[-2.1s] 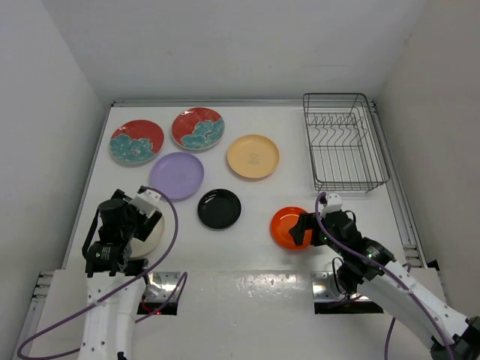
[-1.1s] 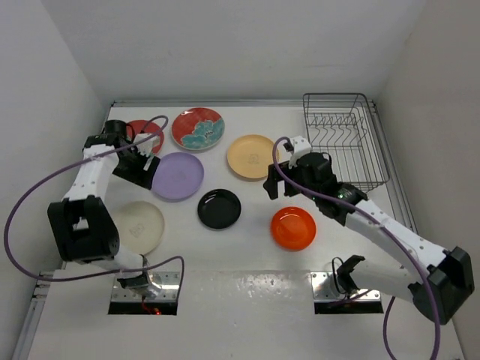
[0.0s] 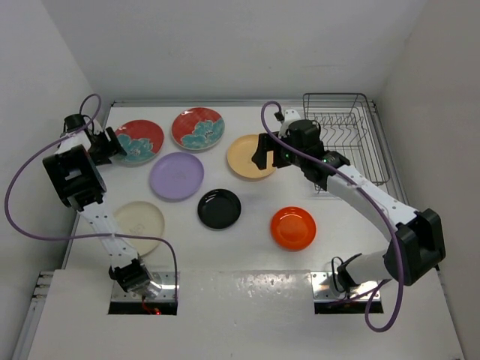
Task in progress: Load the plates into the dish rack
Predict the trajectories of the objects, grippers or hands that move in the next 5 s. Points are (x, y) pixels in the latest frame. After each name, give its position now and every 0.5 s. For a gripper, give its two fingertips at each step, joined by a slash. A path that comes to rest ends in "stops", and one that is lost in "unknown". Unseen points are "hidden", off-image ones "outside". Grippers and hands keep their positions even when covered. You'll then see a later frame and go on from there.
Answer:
red and teal floral plate: (137, 142) (138, 138) (134, 134) (152, 137) (190, 138) (206, 152) (204, 161) (248, 136) (324, 76) hidden (365, 119)
purple plate: (177, 175) (177, 175) (177, 175) (183, 178) (193, 183) stops
black plate: (219, 209) (219, 209) (219, 209) (219, 209) (226, 214) stops
robot's left gripper: (113, 162)/(127, 154) (124, 150)/(127, 148) (116, 130)/(116, 129) (139, 114)/(139, 114) (180, 112)/(180, 112) (203, 126)/(203, 126) (208, 129)/(208, 129) (176, 94)/(196, 109) (148, 100)/(173, 112) (151, 107)/(174, 118) (152, 109)/(175, 119)
robot's right gripper: (253, 158)/(276, 153) (252, 151)/(276, 145) (248, 152)/(270, 144) (245, 153)/(266, 143) (228, 141)/(245, 131) (224, 138)/(236, 126) (221, 145)/(221, 144) (258, 128)/(259, 128) (371, 75)/(372, 75) (386, 101)/(387, 101) (377, 111)/(378, 111)

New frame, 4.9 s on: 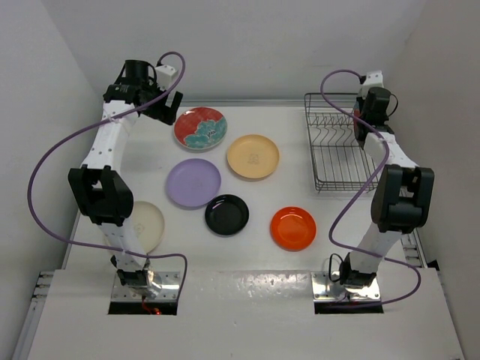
red and teal floral plate: (200, 128) (200, 128) (200, 128) (200, 128) (207, 130) (216, 132) (215, 115) (239, 139) (250, 162) (248, 159) (269, 147)
yellow plate: (253, 156) (253, 156) (253, 156) (253, 156) (255, 157) (263, 163) stops
robot's left gripper: (152, 109)/(175, 119) (152, 110)/(175, 120) (161, 128)/(182, 136) (167, 134)/(186, 135) (188, 136)/(190, 135) (193, 126)/(193, 126) (199, 93)/(199, 93) (232, 122)/(232, 122) (249, 139)/(249, 139) (247, 135)/(247, 135) (214, 95)/(231, 114)
robot's right gripper: (378, 109)/(379, 109) (375, 116)/(383, 116) (374, 97)/(403, 98) (335, 107)/(366, 104) (324, 109)/(356, 106) (289, 121)/(316, 110) (258, 135)/(278, 119) (262, 136)/(282, 119) (260, 143)/(275, 126) (261, 162)/(262, 161) (278, 148)/(281, 147)

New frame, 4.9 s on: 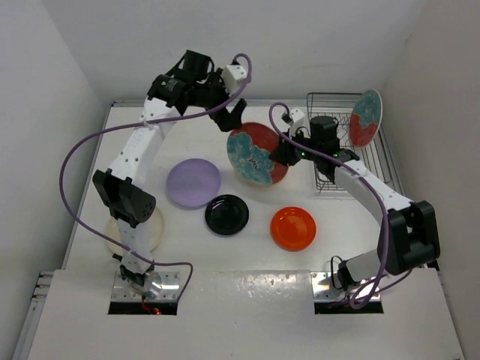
red and teal floral plate: (258, 154) (333, 108) (361, 110) (358, 118) stops
yellow plate: (263, 163) (263, 163) (263, 163) (263, 163) (263, 163) (263, 163) (263, 163) (262, 163) (267, 148) (313, 82) (349, 84)
robot's left gripper: (228, 105)/(241, 125) (173, 85)/(196, 97) (165, 103)/(188, 113) (162, 107)/(185, 117) (160, 114)/(182, 123) (145, 132)/(168, 140) (128, 178)/(152, 186) (103, 202)/(130, 207) (100, 188)/(127, 194) (102, 164)/(128, 170) (106, 161)/(130, 166)
robot's right gripper: (270, 154)/(273, 152) (337, 112)/(342, 112) (372, 111)/(376, 111) (361, 122)/(365, 122) (361, 98)/(385, 99) (351, 85)/(381, 85) (281, 157)/(300, 160) (279, 170)/(290, 175) (284, 164)/(285, 164) (326, 78)/(327, 78) (389, 79)/(389, 79)

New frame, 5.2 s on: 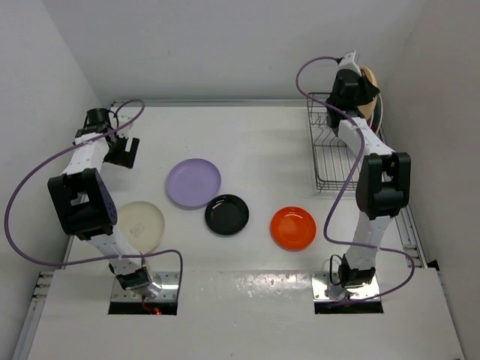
yellow plate: (365, 94) (354, 111) (349, 120) stops
cream plate: (135, 229) (135, 229) (135, 229) (135, 227) (143, 200) (186, 160) (207, 161) (211, 158) (232, 140) (291, 104) (345, 103)
robot's left gripper: (106, 161)/(131, 167) (106, 161)/(130, 166) (118, 188)/(138, 197) (120, 213)/(133, 217) (121, 192)/(121, 192) (178, 137)/(178, 137) (194, 141)/(194, 141) (196, 138)/(196, 138) (196, 132)/(201, 141) (161, 114)/(181, 129) (164, 146)/(181, 159)
robot's right gripper: (379, 90)/(379, 90) (368, 105)/(369, 105) (348, 126)/(362, 123) (339, 114)/(363, 111) (315, 109)/(345, 100) (232, 134)/(249, 121) (225, 146)/(241, 138) (222, 144)/(237, 131) (228, 150)/(231, 149) (323, 90)/(328, 90) (354, 100)/(358, 100)

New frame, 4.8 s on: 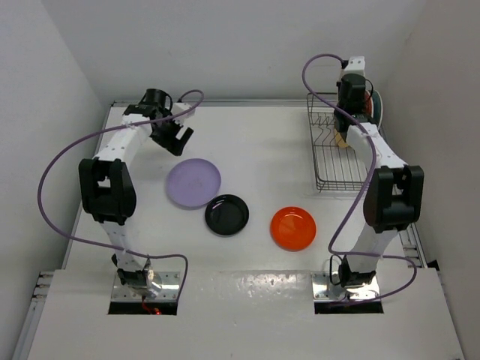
cream plate: (346, 94) (343, 117) stops
purple plate: (193, 183) (193, 183) (193, 183) (194, 184) (211, 147) (234, 148) (307, 103) (331, 109) (333, 115) (334, 120) (334, 120)
black plate: (227, 214) (227, 214) (227, 215) (238, 227) stops
robot's left gripper: (164, 141)/(181, 154) (163, 160)/(180, 172) (167, 173)/(179, 179) (176, 169)/(176, 169) (199, 129)/(199, 129) (203, 126)/(213, 141) (164, 119)/(184, 133) (163, 124)/(183, 137) (161, 123)/(182, 137) (162, 124)/(182, 137) (159, 128)/(179, 142)
robot's right gripper: (355, 95)/(359, 95) (352, 111)/(356, 111) (334, 122)/(354, 121) (333, 102)/(362, 100) (246, 134)/(266, 123) (237, 150)/(240, 149) (330, 101)/(335, 101) (344, 106)/(348, 106) (340, 114)/(344, 114) (331, 115)/(353, 115) (333, 100)/(365, 100)

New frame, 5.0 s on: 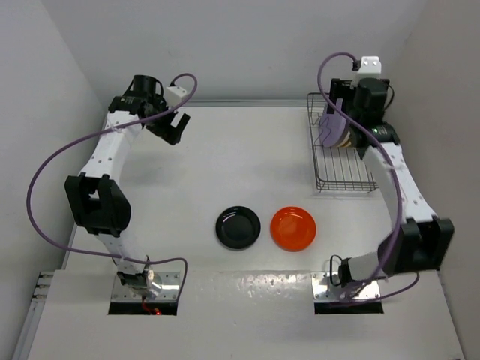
orange plate: (293, 228) (293, 228) (291, 227) (293, 198) (301, 147) (322, 108) hidden (321, 124) stops
robot's left gripper: (159, 126)/(179, 140) (164, 160)/(182, 175) (153, 173)/(173, 189) (152, 171)/(172, 188) (151, 171)/(172, 187) (149, 159)/(170, 174) (151, 153)/(170, 168) (151, 154)/(171, 168) (150, 151)/(169, 165) (147, 161)/(168, 176) (143, 161)/(165, 176)
robot's right gripper: (336, 98)/(367, 98) (308, 189)/(327, 193) (307, 230)/(321, 239) (306, 228)/(307, 229) (318, 157)/(319, 157) (350, 96)/(351, 96) (343, 102)/(344, 102) (328, 115)/(334, 113) (290, 123)/(317, 116) (255, 219)/(271, 214) (247, 222)/(247, 222)

